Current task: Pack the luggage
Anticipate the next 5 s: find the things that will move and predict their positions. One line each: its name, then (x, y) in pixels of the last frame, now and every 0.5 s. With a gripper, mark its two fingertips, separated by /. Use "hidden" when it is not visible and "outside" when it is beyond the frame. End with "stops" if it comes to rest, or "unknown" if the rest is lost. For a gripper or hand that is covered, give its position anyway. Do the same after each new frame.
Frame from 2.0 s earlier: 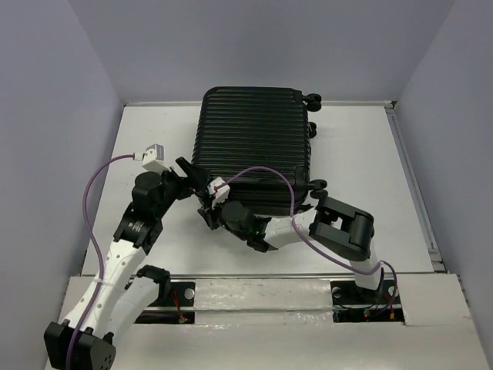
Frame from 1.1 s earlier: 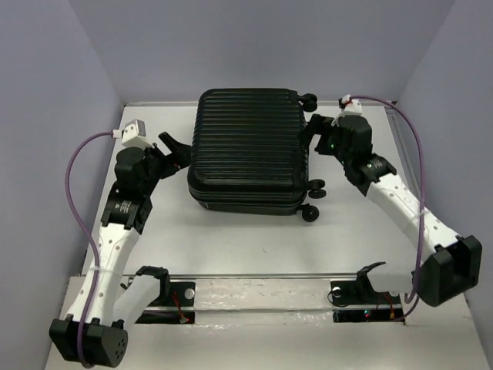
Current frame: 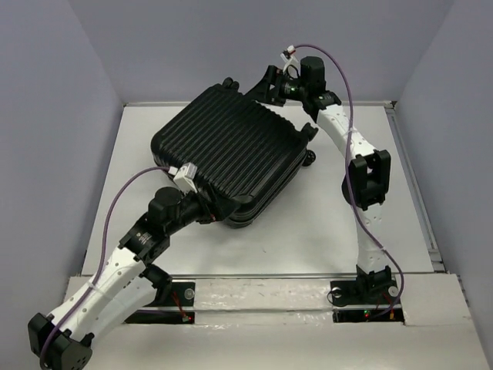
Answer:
black ribbed hard-shell suitcase: (231, 153) (234, 148) (234, 148) (234, 148) (234, 147) (230, 149) (220, 155) (214, 160) (216, 165) (217, 165) (221, 159)
robot's left gripper: (221, 204)/(238, 202) (211, 164)/(231, 162) (210, 204)/(221, 203) (219, 205)/(226, 204) (220, 203)/(226, 201) (232, 197)/(236, 196) (251, 186)/(255, 185) (212, 139)/(230, 135) (133, 143)/(148, 126) (133, 153)/(145, 137) (144, 162)/(156, 147)
robot's right gripper: (245, 97)/(256, 100) (272, 126)/(273, 125) (266, 225)/(272, 220) (252, 214)/(259, 208) (248, 210)/(249, 209) (247, 211)/(247, 211) (225, 226)/(225, 226) (236, 238)/(241, 233) (275, 210)/(275, 210) (272, 187)/(272, 187) (286, 158)/(296, 157)

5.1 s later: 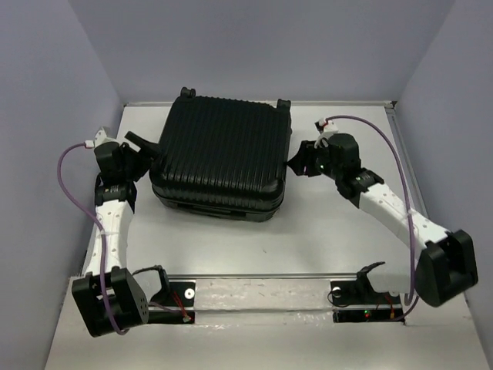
black ribbed hard-shell suitcase: (222, 157) (222, 157) (222, 157) (222, 155) (226, 152) (237, 142) (238, 142) (238, 142) (238, 142) (233, 143) (224, 147)
robot's left gripper: (145, 161)/(159, 146) (171, 166)/(173, 165) (227, 218)/(227, 218) (238, 209)/(238, 209) (243, 206)/(243, 206) (245, 203)/(245, 203) (190, 151)/(210, 144) (148, 127)/(157, 118) (155, 115)/(160, 109) (170, 145)/(173, 140) (162, 181)/(165, 175)
robot's right gripper: (287, 163)/(297, 161) (285, 212)/(292, 208) (273, 213)/(278, 207) (272, 208)/(273, 206) (270, 217)/(270, 217) (243, 209)/(243, 209) (243, 225)/(261, 218) (293, 189)/(293, 189) (300, 166)/(300, 166) (293, 151)/(293, 151) (276, 127)/(291, 131)

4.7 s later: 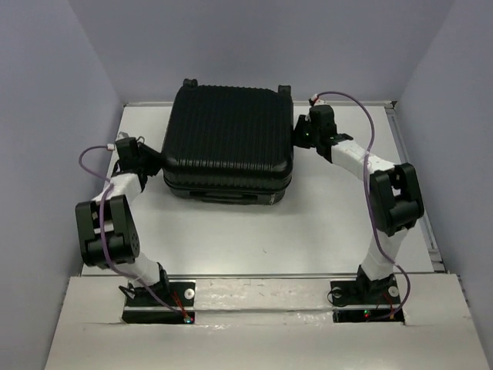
black ribbed hard-shell suitcase: (229, 144) (220, 149) (224, 148) (226, 148) (225, 146) (234, 144) (252, 145) (256, 153) (258, 157) (258, 157) (252, 160)
robot's left gripper: (166, 161)/(168, 156) (160, 181)/(165, 175) (163, 179)/(168, 174) (168, 187)/(172, 183) (169, 188)/(173, 184) (180, 185)/(184, 182) (203, 187)/(205, 184) (177, 171)/(193, 158) (172, 146)/(184, 131) (185, 137)/(192, 124) (182, 143)/(188, 129)
robot's right gripper: (285, 139)/(289, 140) (280, 117)/(296, 121) (285, 185)/(290, 182) (285, 188)/(292, 185) (284, 175)/(289, 172) (280, 178)/(280, 178) (216, 214)/(216, 214) (238, 229)/(238, 229) (254, 250)/(262, 242) (261, 251)/(270, 244) (285, 217)/(285, 217)

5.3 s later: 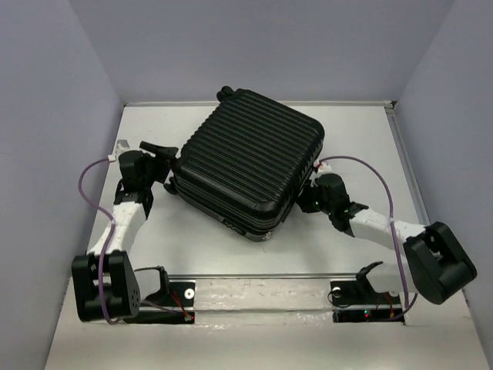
black ribbed hard-shell suitcase: (248, 163) (242, 158) (242, 158) (240, 157) (240, 158) (242, 163) (253, 153) (265, 147) (262, 146) (254, 141) (261, 138)
robot's left gripper: (171, 162)/(177, 148) (170, 173)/(175, 160) (170, 175)/(177, 163) (168, 176)/(175, 163) (168, 176)/(175, 164) (166, 181)/(173, 169) (197, 190)/(205, 182) (237, 196)/(247, 190) (247, 190)/(258, 186) (256, 187)/(266, 181) (240, 193)/(244, 191)
robot's right gripper: (294, 200)/(294, 200) (288, 220)/(289, 219) (279, 222)/(287, 216) (277, 223)/(282, 219) (280, 220)/(280, 220) (261, 236)/(261, 236) (225, 222)/(225, 222) (254, 222)/(254, 222) (238, 211)/(238, 211) (232, 193)/(232, 193) (238, 206)/(258, 204)

